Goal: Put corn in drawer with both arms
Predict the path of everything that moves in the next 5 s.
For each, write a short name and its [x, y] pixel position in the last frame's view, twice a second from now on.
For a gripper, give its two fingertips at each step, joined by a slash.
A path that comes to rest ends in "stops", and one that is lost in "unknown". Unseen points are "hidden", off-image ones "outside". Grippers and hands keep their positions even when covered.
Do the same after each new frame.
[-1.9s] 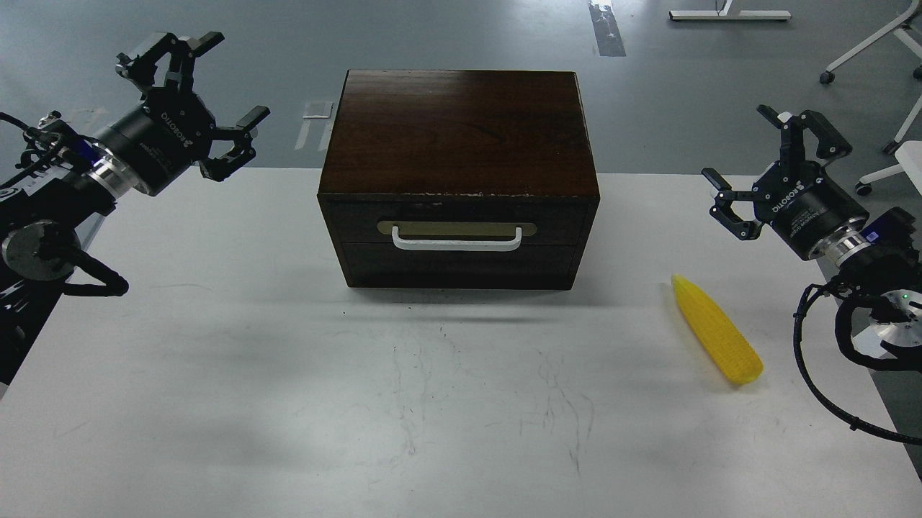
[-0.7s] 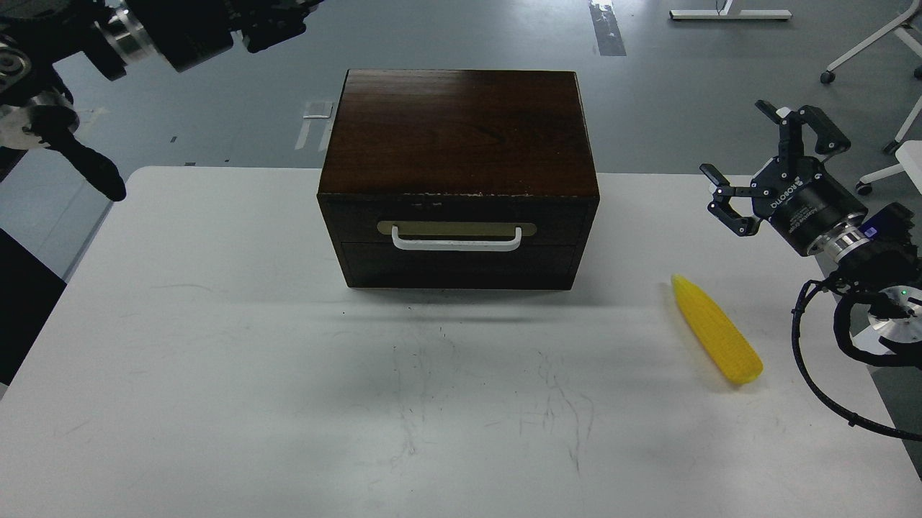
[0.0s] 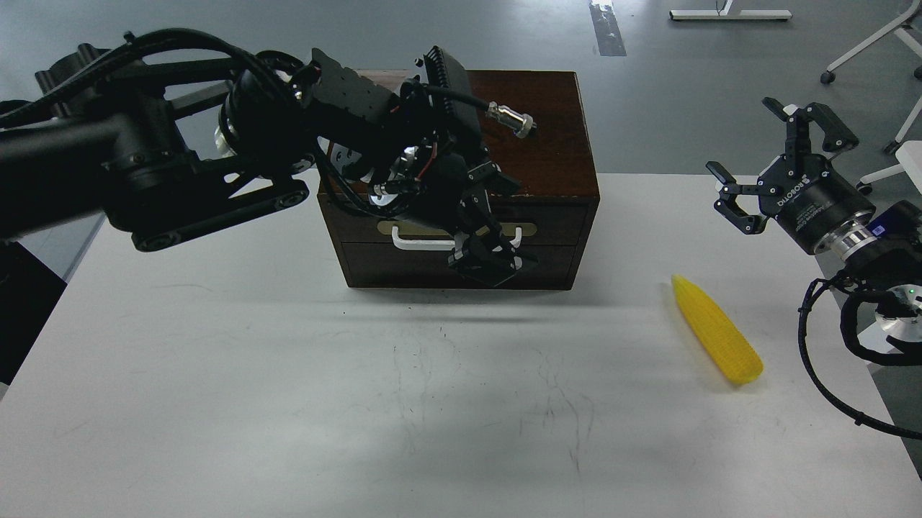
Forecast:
wooden drawer with white handle: [457, 222] [457, 222] [457, 222] [457, 222] [457, 222] [457, 222] [458, 229] [458, 246] [458, 262] [465, 268] [466, 272]
robot's left gripper: [530, 267]/[514, 200] [501, 290]/[495, 225] [478, 300]/[474, 236] [477, 301]/[473, 237] [472, 294]/[466, 231] [461, 301]/[455, 239] [469, 322]/[467, 259] [458, 364]/[463, 297] [453, 404]/[464, 332] [453, 415]/[468, 343] [474, 425]/[497, 353]
robot's right gripper: [767, 102]/[714, 160] [768, 103]/[715, 161] [769, 108]/[716, 166] [768, 110]/[716, 168] [768, 112]/[716, 169] [768, 115]/[715, 172] [769, 118]/[717, 175] [771, 121]/[719, 177] stops

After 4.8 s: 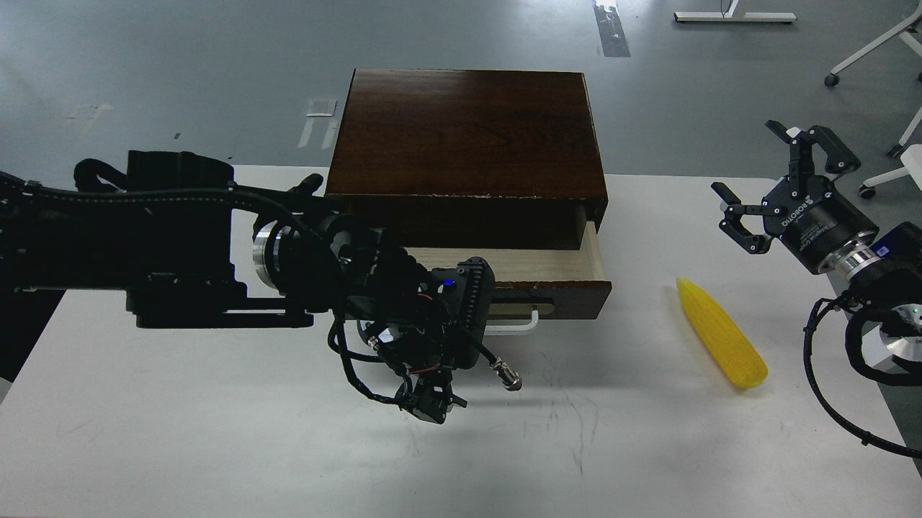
yellow corn cob: [717, 331] [717, 331] [717, 331] [717, 331] [717, 331] [717, 331] [717, 331] [717, 331] [718, 331] [720, 310] [678, 200]
robot's left gripper: [467, 425]/[487, 352] [477, 418]/[500, 346] [500, 407]/[523, 330] [696, 211]/[650, 148] outside outside/[300, 60] [254, 5]/[297, 76] [252, 1]/[297, 72] outside/[294, 67] stops
robot's right gripper: [770, 125]/[719, 181] [770, 127]/[718, 183] [770, 129]/[719, 184] [776, 127]/[724, 183] [781, 126]/[729, 183] [766, 132]/[727, 192] [731, 243]/[762, 265] [730, 313]/[773, 313] [706, 331]/[745, 328] [722, 347]/[725, 346] [719, 165]/[723, 164]

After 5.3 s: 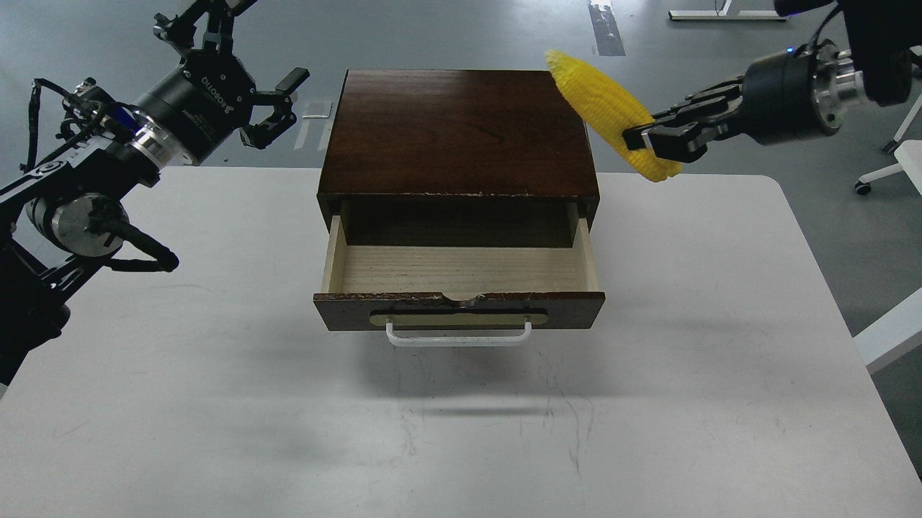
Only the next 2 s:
yellow corn cob: [614, 117] [487, 197] [490, 233] [498, 245] [510, 267]
robot's left gripper: outside/[295, 58] outside/[284, 50] stops
robot's right gripper: [632, 141]/[635, 138] [518, 213]/[520, 208] [519, 250]/[523, 231] [520, 270]/[532, 226] [502, 241]/[524, 182]

